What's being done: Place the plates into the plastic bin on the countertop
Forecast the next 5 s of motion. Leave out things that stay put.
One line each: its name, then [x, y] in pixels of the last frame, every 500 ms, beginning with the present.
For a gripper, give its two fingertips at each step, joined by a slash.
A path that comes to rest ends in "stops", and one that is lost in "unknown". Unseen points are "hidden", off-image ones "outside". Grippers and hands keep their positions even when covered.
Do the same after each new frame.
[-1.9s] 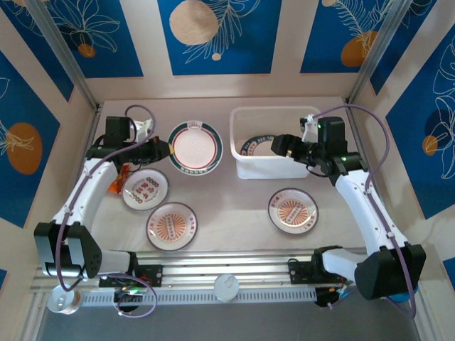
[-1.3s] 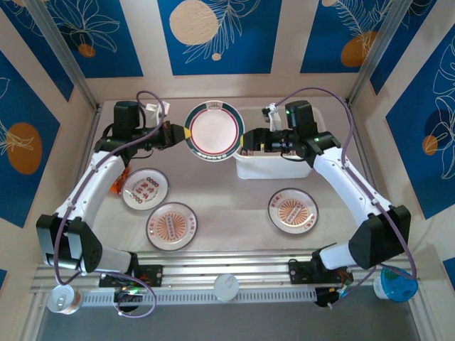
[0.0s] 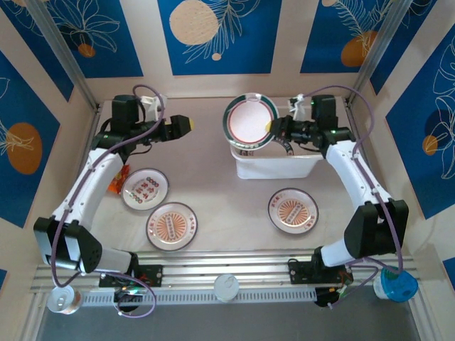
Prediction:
green-rimmed plate: [251, 121] [265, 125] [259, 135] [259, 144] [260, 150] [261, 151] [261, 151] [261, 151] [260, 149] [259, 147] [257, 146]
orange sunburst plate: [293, 211] [293, 211] [293, 211] [293, 211] [293, 211] [293, 211] [293, 211] [293, 211] [282, 206] [272, 202] [261, 197]
white plastic bin: [279, 141] [279, 141] [279, 141] [279, 141] [279, 141] [279, 141] [279, 141] [279, 141] [277, 139] [275, 137] [273, 134]
robot's left gripper: [178, 128]/[192, 125] [170, 142]/[182, 138] [171, 146]/[183, 142] [173, 148]/[184, 144] [174, 150]/[185, 146] [176, 149]/[187, 145] [186, 156]/[197, 153] [191, 160]/[202, 157] [194, 169]/[205, 164] [197, 175]/[206, 168] [202, 181]/[212, 173]
robot's right gripper: [267, 128]/[268, 128] [281, 130]/[281, 130] [275, 138]/[275, 139] [273, 146]/[274, 147] [273, 140]/[287, 145] [284, 131]/[302, 136] [291, 163]/[310, 169] [276, 199]/[293, 205] [271, 205]/[287, 213] [257, 199]/[274, 205] [242, 196]/[258, 200]

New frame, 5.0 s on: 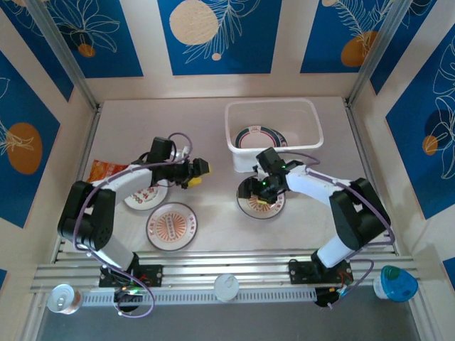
orange sunburst plate: [261, 197] [261, 197] [261, 197] [261, 197] [261, 197] [259, 194] [257, 191] [257, 190] [248, 171] [257, 136] [257, 128]
robot's left gripper: [202, 181]/[212, 172] [211, 183]/[221, 176] [212, 184]/[222, 177] [212, 184]/[222, 177] [212, 184]/[222, 177] [212, 184]/[222, 177] [210, 185]/[221, 178] [208, 182]/[218, 176] [200, 174]/[210, 168] [186, 173]/[198, 167] [171, 187]/[184, 180]
robot's right gripper: [242, 196]/[258, 200] [271, 191]/[287, 197] [280, 197]/[295, 204] [275, 201]/[288, 207] [274, 202]/[284, 207] [274, 200]/[278, 201] [278, 192]/[280, 192] [280, 192]/[280, 192] [269, 168]/[269, 168] [280, 118]/[280, 118] [278, 126]/[278, 126]

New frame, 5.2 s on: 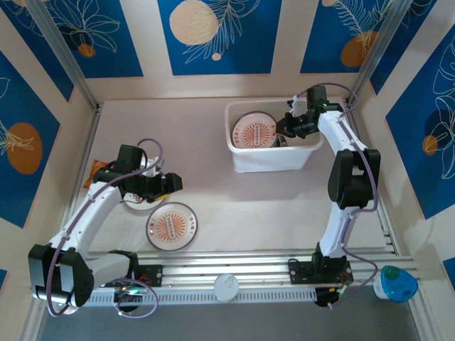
orange sunburst plate: [255, 132] [256, 137] [258, 141] [259, 145] stops
orange sunburst plate: [171, 227] [171, 227] [171, 227] [171, 227] [175, 223] [185, 212] [195, 202] stops
robot's left gripper: [168, 194]/[182, 188] [166, 209]/[180, 202] [166, 213]/[181, 207] [171, 218]/[184, 212] [176, 219]/[187, 215] [191, 204]/[200, 200] [206, 184]/[214, 180] [185, 189]/[194, 186] [170, 207]/[180, 203] [172, 206]/[181, 202] [175, 207]/[183, 204]
robot's right gripper: [275, 131]/[275, 131] [273, 135]/[274, 136] [268, 136]/[278, 139] [273, 122]/[289, 125] [284, 133]/[301, 136] [288, 140]/[306, 143] [288, 138]/[306, 142] [280, 139]/[297, 143] [279, 145]/[296, 149] stops

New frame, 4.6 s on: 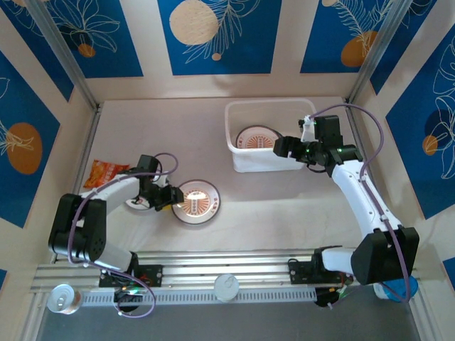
orange sunburst plate: [196, 202] [199, 201] [204, 199] [207, 196] [209, 195] [211, 197] [214, 198] [216, 197] [219, 194] [221, 190] [222, 187]
robot's left gripper: [172, 206]/[182, 202] [176, 207]/[182, 204] [182, 202]/[184, 201] [185, 193]/[185, 193] [188, 190]/[188, 190] [191, 197]/[191, 196] [190, 200]/[195, 197] [195, 199]/[200, 197] [201, 196]/[201, 196] [200, 189]/[200, 189] [201, 186]/[201, 186]
robot's right gripper: [276, 147]/[293, 151] [276, 146]/[293, 150] [275, 147]/[292, 151] [256, 158]/[270, 161] [235, 174]/[248, 175] [234, 177]/[246, 178] [238, 174]/[251, 174] [240, 169]/[253, 170] [240, 169]/[252, 169] [246, 174]/[259, 175] [248, 189]/[259, 192]

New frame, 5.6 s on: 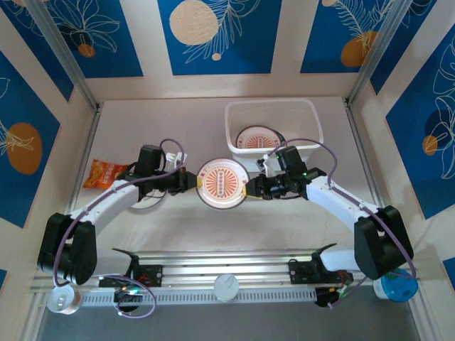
orange sunburst plate: [223, 183] [223, 183] [240, 156] [260, 116] [261, 114] [259, 124] [257, 134] [256, 142] stops
white plate with red lettering: [144, 188] [144, 188] [144, 188] [144, 188] [144, 188] [144, 188] [144, 188] [144, 188] [144, 188] [144, 188] [153, 188]
robot's left gripper: [202, 184]/[202, 184] [203, 184]/[203, 184] [193, 175]/[203, 172] [181, 167]/[192, 162] [175, 171]/[187, 165] [172, 171]/[185, 166] [165, 176]/[179, 171] [156, 183]/[172, 178] [147, 186]/[164, 181] [147, 192]/[164, 188] [157, 193]/[172, 188]
robot's right gripper: [244, 192]/[248, 193] [244, 188]/[245, 189] [258, 168]/[259, 168] [283, 123]/[283, 124] [280, 121]/[281, 121] [275, 131]/[276, 131] [272, 141]/[274, 142] [271, 136]/[281, 141] [269, 133]/[281, 138] [275, 124]/[289, 127] [274, 137]/[288, 141]

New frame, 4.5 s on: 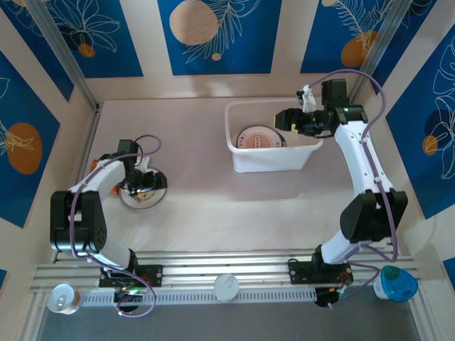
white plate with red lettering: [144, 188] [153, 188] [163, 188] [175, 188] [182, 188] [182, 189] [182, 189] [183, 189] [184, 188] [188, 187] [191, 186]
robot's left gripper: [147, 192]/[164, 188] [157, 193]/[172, 188] [175, 194]/[188, 190] [192, 194]/[206, 190] [162, 180]/[175, 174] [159, 188]/[171, 182] [158, 187]/[170, 180] [156, 191]/[168, 185] [162, 193]/[171, 188] [168, 191]/[170, 190] [169, 185]/[169, 185]
robot's right gripper: [275, 124]/[289, 126] [274, 137]/[289, 141] [266, 138]/[280, 141] [264, 140]/[278, 144] [258, 144]/[273, 147] [257, 144]/[272, 147] [256, 146]/[270, 148] [256, 146]/[269, 148] [255, 146]/[269, 148] [254, 147]/[268, 149] [251, 149]/[265, 151]

